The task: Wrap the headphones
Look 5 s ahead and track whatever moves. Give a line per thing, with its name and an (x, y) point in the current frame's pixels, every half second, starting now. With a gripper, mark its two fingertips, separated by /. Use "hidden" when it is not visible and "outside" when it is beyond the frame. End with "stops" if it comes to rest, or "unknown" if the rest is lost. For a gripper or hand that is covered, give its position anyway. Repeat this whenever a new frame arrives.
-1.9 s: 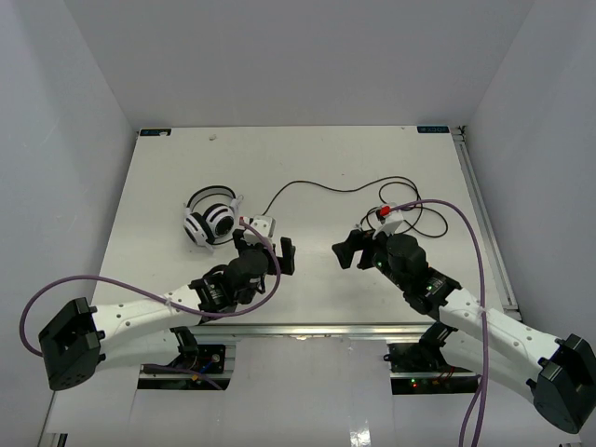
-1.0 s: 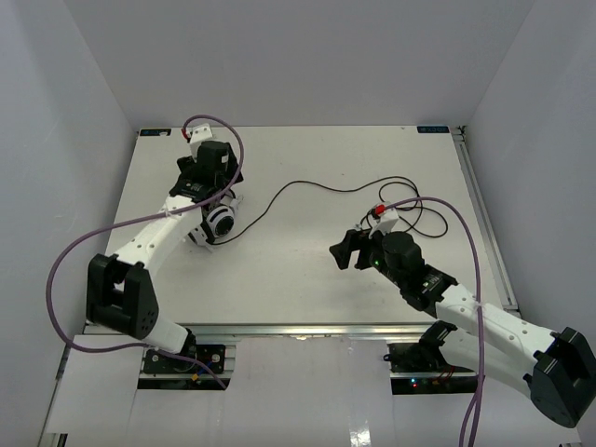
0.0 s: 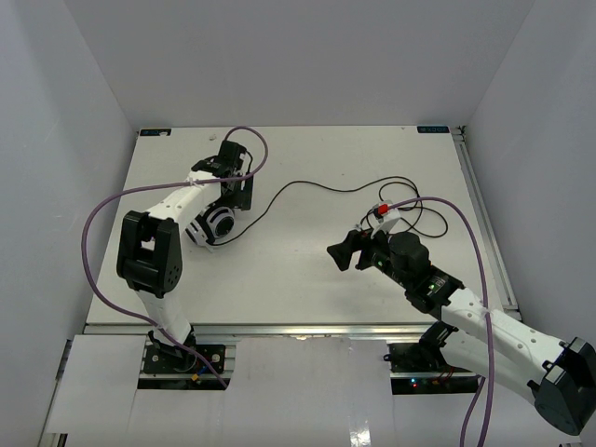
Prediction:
white and black headphones: (211, 218) (211, 218) (213, 221) (247, 186) (274, 204) (288, 228) (300, 231) (308, 233) (311, 239) (320, 246) (328, 254)
black headphone cable: (372, 198) (372, 198) (372, 198) (378, 202) (380, 224) (384, 231) stops
robot's left gripper: (212, 205)/(240, 209) (210, 208)/(238, 213) (215, 216)/(234, 221) (256, 199)/(266, 200) (284, 201)/(284, 208) (292, 240)/(286, 251) (301, 241)/(295, 253) (311, 248)/(305, 260) (316, 245)/(305, 267) (297, 235)/(309, 255) (267, 212)/(293, 224)
robot's right gripper: (328, 247)/(351, 239) (328, 247)/(351, 239) (329, 247)/(352, 239) (333, 245)/(356, 235) (352, 232)/(374, 215) (323, 223)/(334, 212) (312, 235)/(316, 220) (293, 243)/(299, 230) (306, 237)/(310, 231) (334, 234)/(347, 231) (350, 249)/(364, 245)

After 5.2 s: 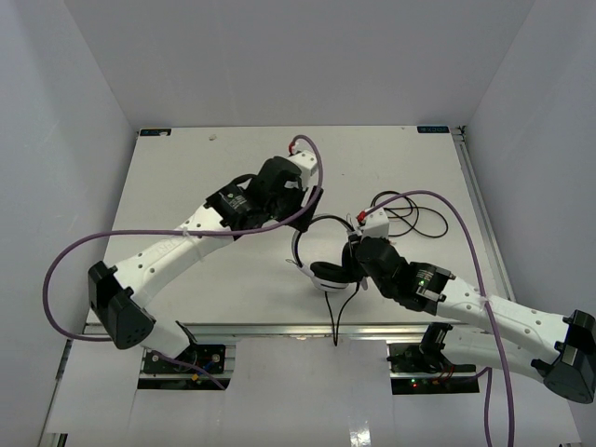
white and black headphones: (329, 258) (332, 261) (331, 258) (331, 259) (332, 264) (329, 264) (332, 264) (314, 239) (300, 222) (299, 222) (303, 230)
black headphone cable: (386, 235) (386, 235) (386, 235) (386, 235) (386, 235) (386, 235) (386, 235) (386, 231) (387, 224) (390, 223) (393, 224)
robot's left gripper: (282, 203)/(309, 217) (289, 205)/(315, 223) (293, 213)/(316, 231) (305, 228)/(310, 233) (297, 228)/(308, 237) (301, 221)/(313, 230) (303, 231)/(303, 231) (267, 213)/(267, 213) (248, 201)/(248, 201) (247, 201)/(247, 201) (251, 205)/(252, 205)
robot's right gripper: (352, 251)/(367, 247) (356, 254)/(370, 250) (355, 252)/(370, 248) (356, 252)/(370, 248) (352, 253)/(366, 249) (350, 253)/(364, 249) (349, 252)/(363, 247) (336, 249)/(361, 227) (321, 278)/(337, 248) (311, 290)/(320, 260) (308, 299)/(312, 274)

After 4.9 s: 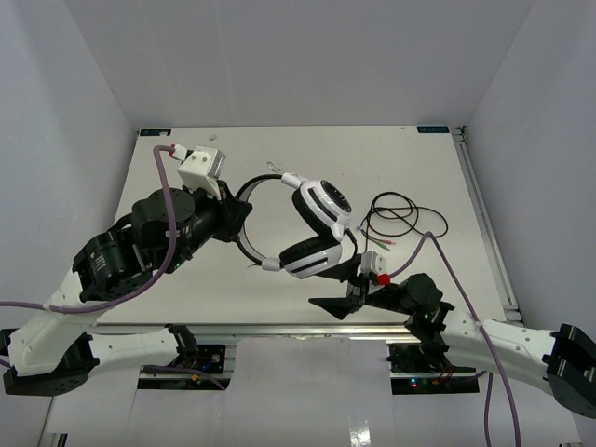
white and black headphones: (302, 226) (307, 245) (317, 301) (322, 332) (314, 285) (293, 265) (292, 263) (296, 276) (306, 295) (309, 287) (312, 270)
black headphone cable: (393, 223) (394, 227) (390, 234) (387, 240) (380, 238) (378, 233) (378, 233) (376, 231) (376, 235) (378, 235) (380, 236)
robot's left gripper: (250, 204)/(250, 204) (262, 214)/(262, 214) (295, 256)/(295, 256) (309, 289)/(309, 289) (279, 258)/(279, 258) (250, 237)/(251, 237) (248, 235)/(248, 235) (255, 246)/(255, 246) (272, 257)/(273, 257) (274, 255)/(274, 255) (269, 242)/(269, 242)
robot's right gripper: (308, 298)/(313, 273) (303, 294)/(305, 281) (304, 273)/(304, 273) (314, 235)/(314, 235) (341, 213)/(341, 213) (333, 238)/(333, 238) (336, 235)/(336, 234) (348, 210)/(348, 210) (358, 204)/(358, 204) (361, 189)/(361, 189) (352, 207)/(353, 207)

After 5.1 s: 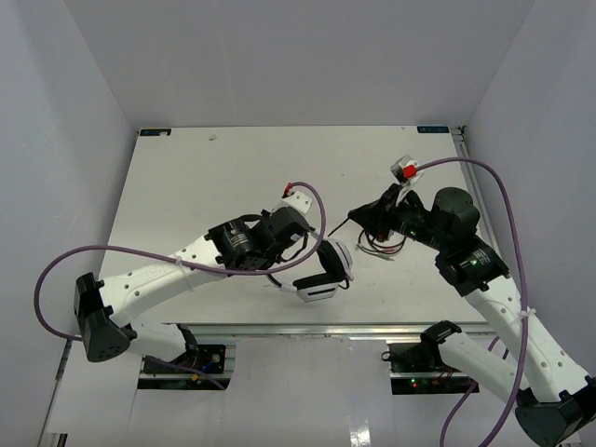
white and black headphones: (313, 266) (315, 251) (309, 228) (306, 217) (304, 216) (304, 215) (301, 203) (294, 200) (291, 201) (296, 216) (313, 252)
robot's left gripper: (269, 240)/(269, 240) (273, 229)/(274, 229) (264, 213)/(265, 213) (260, 214)/(260, 214) (257, 212)/(257, 212) (256, 212)/(256, 212) (253, 207)/(253, 207) (245, 206)/(245, 206) (242, 206)/(242, 206) (246, 215)/(246, 215) (278, 244)/(279, 244)
robot's right gripper: (349, 212)/(349, 212) (323, 254)/(323, 254) (315, 264)/(315, 264) (304, 262)/(304, 261) (297, 263)/(297, 263) (292, 265)/(292, 265) (295, 274)/(296, 273) (298, 267)/(299, 266) (291, 261)/(295, 256) (301, 246)/(301, 246) (314, 242)/(315, 241)

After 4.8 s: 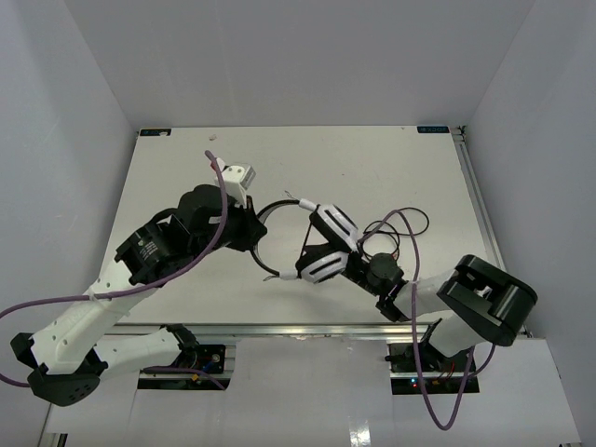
white and black headphones: (312, 241) (314, 272) (298, 270) (290, 254) (284, 246) (283, 243) (292, 237) (309, 233) (308, 232) (313, 214) (313, 204)
black headphone cable: (379, 241) (373, 249) (366, 246) (361, 253) (359, 258) (356, 268) (352, 279) (350, 279) (348, 280) (344, 278) (342, 278)
robot's left gripper: (266, 229)/(266, 229) (279, 251)/(279, 251) (259, 237)/(259, 237) (262, 206)/(262, 206) (257, 198)/(257, 198) (257, 197)/(257, 197) (261, 194)/(261, 194) (262, 213)/(262, 213) (256, 223)/(257, 223) (258, 214)/(258, 214) (258, 210)/(258, 210)
robot's right gripper: (306, 246)/(306, 245) (319, 234)/(319, 234) (324, 229)/(324, 228) (323, 243)/(323, 243) (314, 258)/(314, 258) (307, 265)/(308, 264) (303, 259)/(303, 258) (310, 242)/(310, 241) (307, 243)/(308, 242) (302, 250)/(303, 249) (304, 257)/(306, 254)

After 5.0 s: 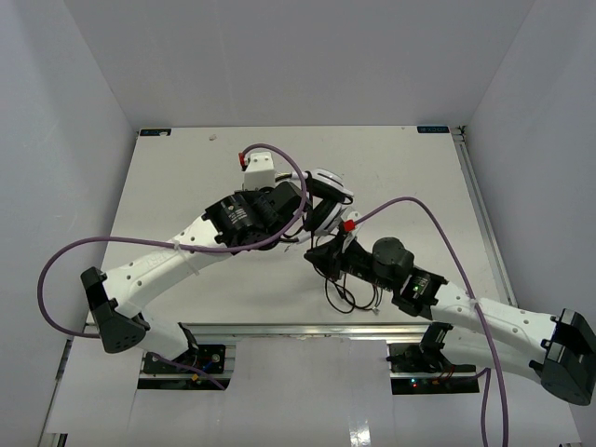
white and black headphones: (313, 204) (313, 203) (305, 205) (311, 242) (305, 276) (301, 262) (308, 247) (312, 232) (316, 220) (319, 212) (314, 202)
black headphone cable: (342, 277) (340, 280) (335, 279) (337, 278) (342, 263) (364, 274) (361, 284) (359, 289) (357, 283) stops
robot's left gripper: (259, 210)/(259, 210) (257, 208)/(257, 208) (254, 211)/(254, 211) (258, 230)/(258, 230) (267, 249)/(267, 249) (261, 233)/(261, 233) (259, 220)/(260, 220) (262, 222)/(262, 222) (267, 211)/(267, 211) (263, 210)/(264, 210) (255, 203)/(255, 203)
robot's right gripper: (304, 255)/(306, 252) (302, 264)/(305, 260) (298, 265)/(301, 261) (304, 271)/(304, 271) (318, 222)/(318, 222) (334, 226)/(334, 226) (320, 247)/(320, 247) (303, 268)/(304, 267) (300, 271)/(301, 270) (302, 271)/(304, 270) (304, 272)/(307, 269)

